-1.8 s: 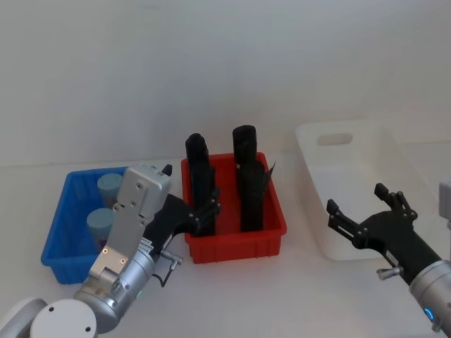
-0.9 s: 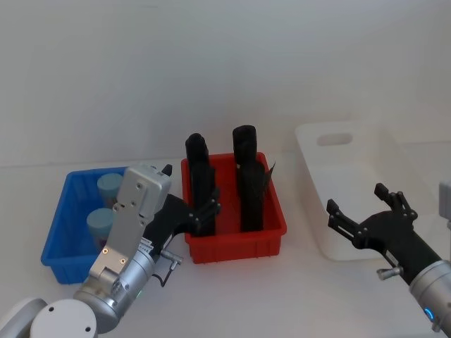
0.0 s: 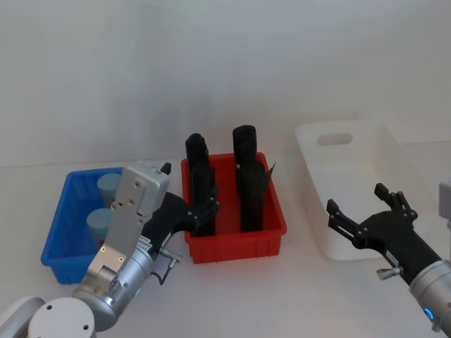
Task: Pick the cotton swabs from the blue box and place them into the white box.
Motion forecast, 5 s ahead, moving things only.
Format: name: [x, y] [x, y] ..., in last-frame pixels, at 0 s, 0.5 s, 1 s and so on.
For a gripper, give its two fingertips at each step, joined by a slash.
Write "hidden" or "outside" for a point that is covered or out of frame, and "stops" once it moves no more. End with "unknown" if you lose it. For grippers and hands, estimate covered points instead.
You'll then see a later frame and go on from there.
cotton swab jar with light blue lid: [104, 230] hidden [104, 230] [104, 230] [104, 230] [104, 230] [104, 230] [104, 230] [104, 225] [110, 208] [129, 189]
robot's left gripper: [167, 169]/[213, 190] [145, 164]/[190, 183] [112, 172]/[155, 186] [89, 186]/[131, 197] [76, 200]/[117, 210] [78, 208]/[118, 217] [82, 212]/[121, 221] [87, 214]/[117, 221] [89, 210]/[115, 216] [96, 186]/[122, 195] [117, 165]/[143, 178]

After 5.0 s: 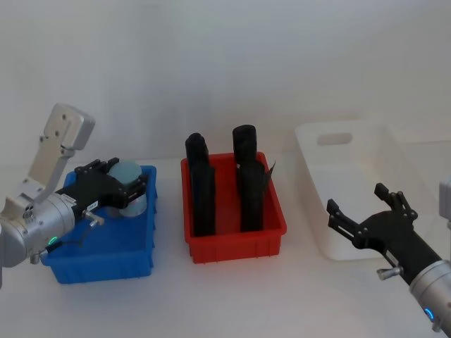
cotton swab jar with light blue lid: [129, 189] [164, 176] [177, 176] [189, 176] [200, 176] [201, 176] [201, 176] [201, 176] [200, 176] [198, 176] [209, 173]
robot's left gripper: [117, 165]/[143, 178] [153, 151]/[177, 169] [182, 148]/[205, 168] [190, 147]/[213, 168] [193, 147]/[215, 168] [193, 147]/[216, 168] [194, 147]/[216, 168] [194, 147]/[216, 168] [194, 147]/[216, 168] [191, 144]/[218, 171] [188, 142]/[221, 174]
robot's right gripper: [330, 204]/[376, 188] [330, 204]/[376, 188] [329, 205]/[375, 188] [306, 214]/[349, 191] [265, 225]/[303, 192] [221, 228]/[254, 187] [202, 214]/[234, 174] [192, 208]/[225, 171] [185, 204]/[212, 173] [183, 200]/[204, 175] [188, 198]/[210, 174]

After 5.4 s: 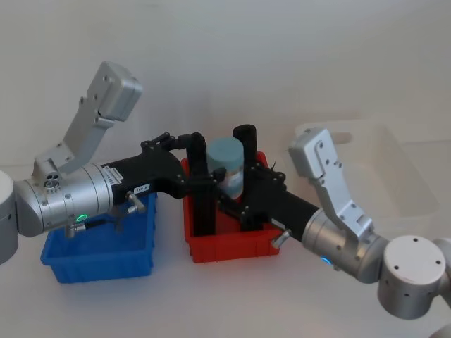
cotton swab jar with light blue lid: [226, 169] [283, 157] [336, 152] [350, 163] [341, 184] [334, 201] stops
robot's left gripper: [188, 142]/[221, 174] [188, 142]/[221, 174] [188, 142]/[221, 174] [188, 142]/[221, 174] [188, 142]/[221, 174] [188, 142]/[221, 174] [188, 142]/[221, 174] [188, 142]/[221, 174] [187, 143]/[221, 175] [184, 151]/[221, 180] [179, 158]/[220, 185]
robot's right gripper: [213, 190]/[236, 168] [265, 177]/[290, 160] [323, 169]/[350, 156] [341, 168]/[368, 159] [333, 177]/[358, 168] [323, 188]/[354, 175] [320, 183]/[357, 168] [329, 160]/[369, 144] [331, 159]/[372, 142] [332, 175]/[375, 159] [331, 192]/[376, 176]

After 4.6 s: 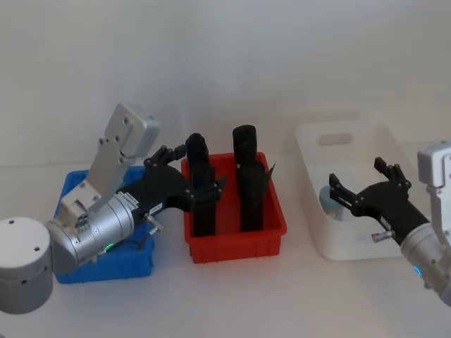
robot's left gripper: [183, 152]/[221, 181] [178, 160]/[219, 186] [170, 169]/[215, 191] stops
robot's right gripper: [332, 179]/[375, 163] [331, 196]/[376, 180] [330, 204]/[376, 188] [330, 204]/[376, 188] [328, 203]/[373, 186] [313, 197]/[355, 179] [283, 194]/[319, 174] [254, 194]/[287, 172] [236, 194]/[266, 171] [229, 192]/[254, 172] [230, 183]/[245, 171]

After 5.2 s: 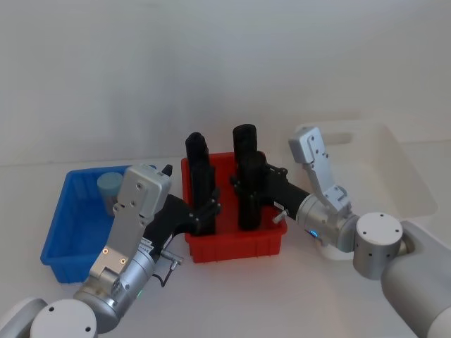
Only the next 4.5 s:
folded black umbrella: [251, 190] [259, 161] [291, 140] [337, 137] [384, 149] [403, 165] [381, 180] [358, 194] [349, 200] [349, 201]
robot's right gripper: [231, 177]/[246, 165] [240, 146]/[255, 136] [268, 120]/[286, 111] [319, 114]/[339, 107] [370, 128]/[392, 122] [406, 141]/[429, 136] [405, 143]/[441, 136] [398, 143]/[446, 134] stops

